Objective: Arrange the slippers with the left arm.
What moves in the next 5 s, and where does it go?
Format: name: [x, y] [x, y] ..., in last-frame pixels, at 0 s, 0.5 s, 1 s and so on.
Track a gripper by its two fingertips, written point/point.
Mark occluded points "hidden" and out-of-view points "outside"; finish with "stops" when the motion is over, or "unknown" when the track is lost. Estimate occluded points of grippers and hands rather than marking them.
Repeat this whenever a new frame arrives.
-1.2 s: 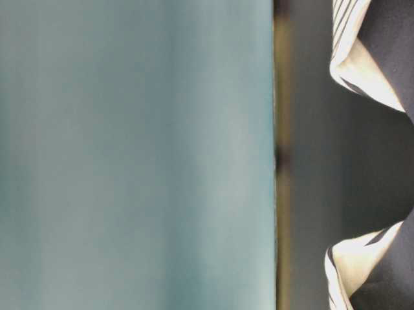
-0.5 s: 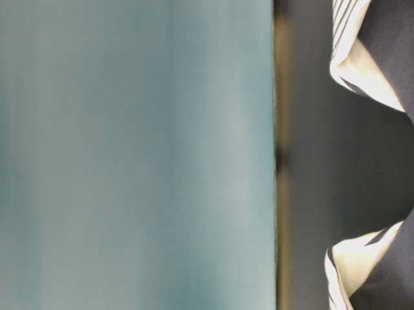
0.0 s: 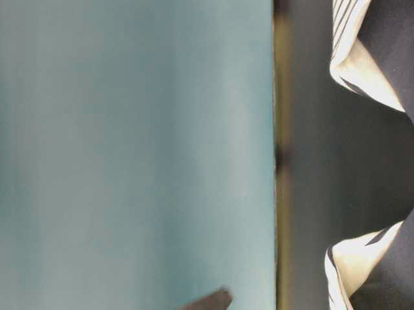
striped slipper with navy insole: [380, 274] [380, 274] [380, 274] [373, 271] [340, 251] [320, 232] [358, 231] [368, 226] [370, 217] [367, 214] [367, 214]
black two-finger gripper: [230, 295]/[225, 291] [292, 280]/[285, 276] [354, 290]/[344, 284] [350, 296]/[340, 291] [314, 256]/[306, 254] [295, 211]/[289, 210] [325, 215]/[319, 212] [341, 215]/[331, 211] [355, 220]/[332, 211] [358, 230]/[321, 209] [305, 104]/[258, 82]

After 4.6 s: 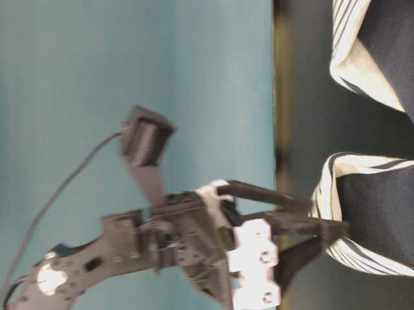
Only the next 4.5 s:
striped slipper with navy insole: [380, 44] [380, 44] [380, 44] [351, 54] [307, 82] [292, 100] [302, 100] [344, 93] [367, 88] [367, 88]
black two-finger gripper: [349, 229]/[314, 207] [296, 76]/[245, 54] [348, 37]/[321, 18] [336, 24]/[324, 15] [289, 69]/[282, 66] [277, 102]/[271, 100] [291, 104]/[285, 103] [315, 94]/[301, 102] [296, 86]/[282, 97] [266, 84]/[257, 92]

